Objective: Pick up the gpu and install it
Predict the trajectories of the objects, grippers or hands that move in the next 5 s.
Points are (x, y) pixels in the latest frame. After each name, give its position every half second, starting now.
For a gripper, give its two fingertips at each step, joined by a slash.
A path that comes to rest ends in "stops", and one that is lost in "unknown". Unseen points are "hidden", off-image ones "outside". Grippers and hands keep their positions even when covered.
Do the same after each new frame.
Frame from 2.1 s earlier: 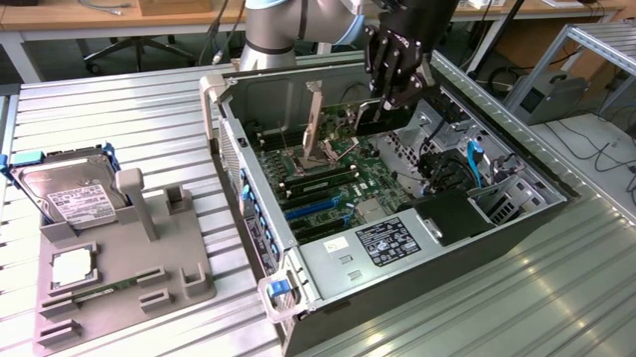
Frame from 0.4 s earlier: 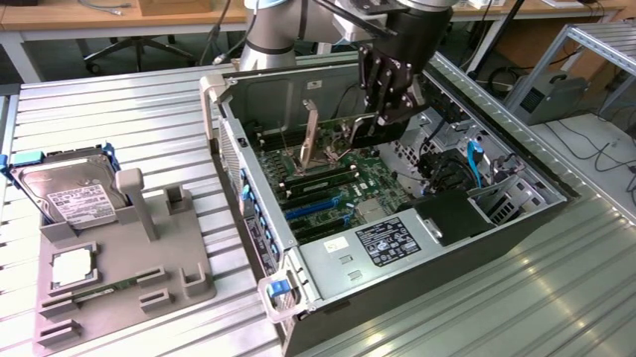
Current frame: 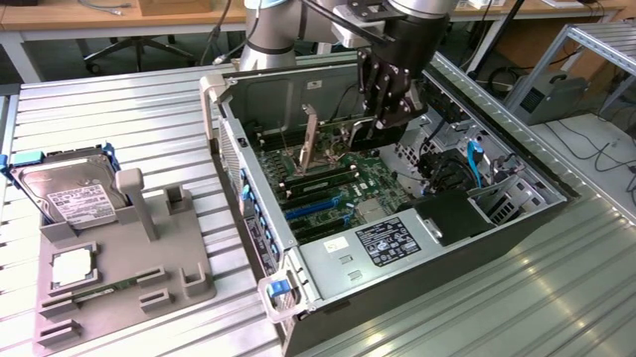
graphics card with metal bracket: (354, 138) (352, 142) (348, 153) (342, 170) (340, 171) (339, 172) (337, 174) stops
robot gripper: (381, 127)/(377, 121) (378, 133)/(375, 127) (372, 146)/(368, 140) (363, 165)/(360, 159) (361, 166)/(358, 160) (359, 167)/(356, 161) (358, 169)/(355, 163) stops

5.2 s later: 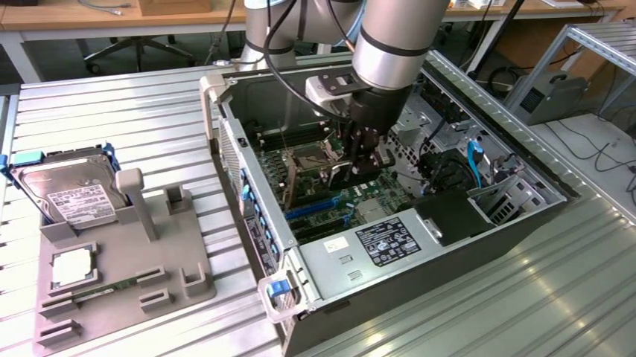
robot gripper: (356, 173)/(353, 167) (355, 173)/(352, 167) (355, 174)/(352, 168) (354, 175)/(351, 169) (354, 176)/(351, 170) (353, 176)/(350, 170) (351, 176)/(348, 170) (349, 178)/(346, 172) stops

